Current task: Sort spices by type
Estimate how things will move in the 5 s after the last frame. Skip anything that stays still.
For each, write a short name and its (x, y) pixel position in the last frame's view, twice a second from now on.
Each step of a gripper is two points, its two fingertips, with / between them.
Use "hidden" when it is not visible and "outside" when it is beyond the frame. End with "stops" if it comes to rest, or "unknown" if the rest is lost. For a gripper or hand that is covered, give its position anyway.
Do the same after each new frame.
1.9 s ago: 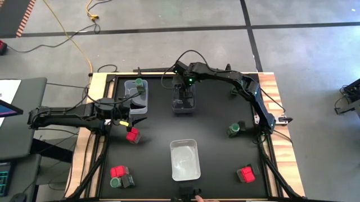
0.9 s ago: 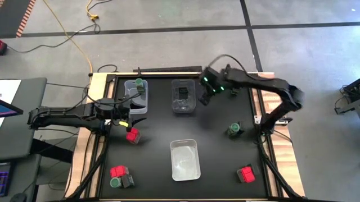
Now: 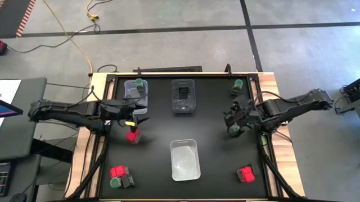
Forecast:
robot's left gripper: (148, 108)/(150, 118) (153, 116)/(159, 124) (144, 140)/(153, 143) (130, 146)/(140, 150) (123, 149)/(127, 159) (115, 154)/(118, 166) (113, 170)/(117, 181) (116, 176)/(119, 188) stops
robot's right gripper: (223, 113)/(230, 108) (232, 109)/(238, 103) (235, 108)/(240, 102) (235, 108)/(240, 102) (234, 106)/(240, 101) (232, 105)/(238, 101) (232, 105)/(238, 101) (234, 108)/(240, 103) stops

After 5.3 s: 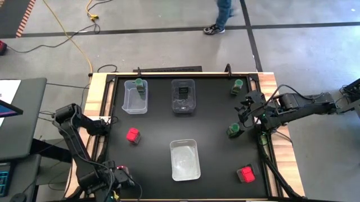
green-capped spice jar: hidden hidden hidden hidden hidden (124, 179) (141, 160) (138, 129) (135, 107) (134, 97) (133, 91)
dark green spice tin: (128, 181) (128, 181) (128, 181) (128, 181) (127, 181) (131, 180) (140, 177) stops
robot's left gripper: (116, 179)/(117, 191) (117, 182)/(118, 193) (116, 181)/(117, 193) (116, 182)/(117, 192) (115, 185)/(114, 194) (119, 176)/(120, 185) (138, 158)/(139, 166) (136, 123)/(138, 130) (129, 96)/(130, 103) (129, 93)/(130, 99) (132, 92)/(132, 98)

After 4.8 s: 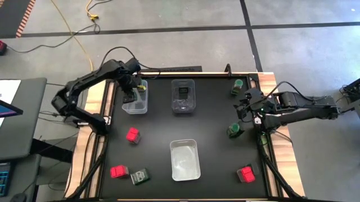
robot's left gripper: (132, 92)/(132, 98) (132, 89)/(132, 95) (131, 86)/(131, 92) (130, 87)/(130, 93) (131, 85)/(132, 91) stops

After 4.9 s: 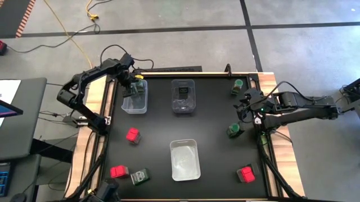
robot's left gripper: (131, 85)/(132, 93) (131, 83)/(132, 91) (130, 79)/(132, 89) (128, 75)/(132, 85) (142, 90)/(145, 99) (158, 107)/(161, 118) (166, 129)/(165, 143) (163, 143)/(159, 156) (160, 148)/(157, 161) stops
robot's right gripper: (233, 106)/(239, 101) (233, 106)/(239, 101) (233, 106)/(239, 101) (233, 105)/(240, 101) (231, 106)/(238, 102) (229, 108)/(236, 104) (225, 114)/(231, 109) (222, 127)/(228, 121) (220, 132)/(227, 127) (218, 133)/(227, 128) (226, 147)/(236, 143)

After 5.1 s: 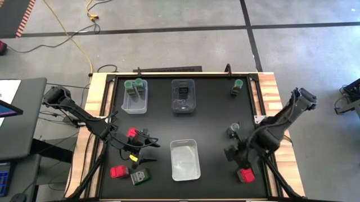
red-lidded spice container: (245, 175) (245, 175) (245, 175) (245, 175) (245, 174) (244, 174) (244, 173) (243, 173) (237, 170) (225, 163) (212, 156)
robot's right gripper: (230, 154)/(240, 151) (242, 175)/(253, 173) (244, 184)/(255, 181) (247, 187)/(259, 184) (246, 183)/(257, 180) (242, 178)/(254, 175) (240, 176)/(251, 173) (237, 175)/(248, 172) (240, 178)/(251, 175) (241, 179)/(250, 176) (219, 168)/(226, 162)

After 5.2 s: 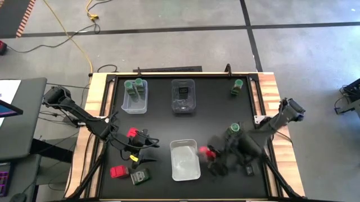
red-lidded spice container: (207, 154) (188, 143) hidden hidden hidden (186, 150) stops
robot's left gripper: (159, 149)/(156, 161) (156, 151)/(152, 164) (154, 151)/(149, 164) (153, 153)/(148, 166) (153, 153)/(148, 166) (153, 153)/(148, 166) (153, 153)/(148, 166) (153, 153)/(148, 166) (153, 153)/(148, 166) (153, 153)/(148, 166) (154, 148)/(152, 159)
robot's right gripper: (208, 158)/(213, 150) (191, 149)/(194, 139) (187, 152)/(187, 142) (187, 155)/(187, 145) (185, 155)/(185, 145) (188, 156)/(188, 144) (186, 156)/(186, 142) (185, 156)/(185, 141) (183, 148)/(187, 132) (200, 149)/(208, 134) (213, 159)/(222, 148)

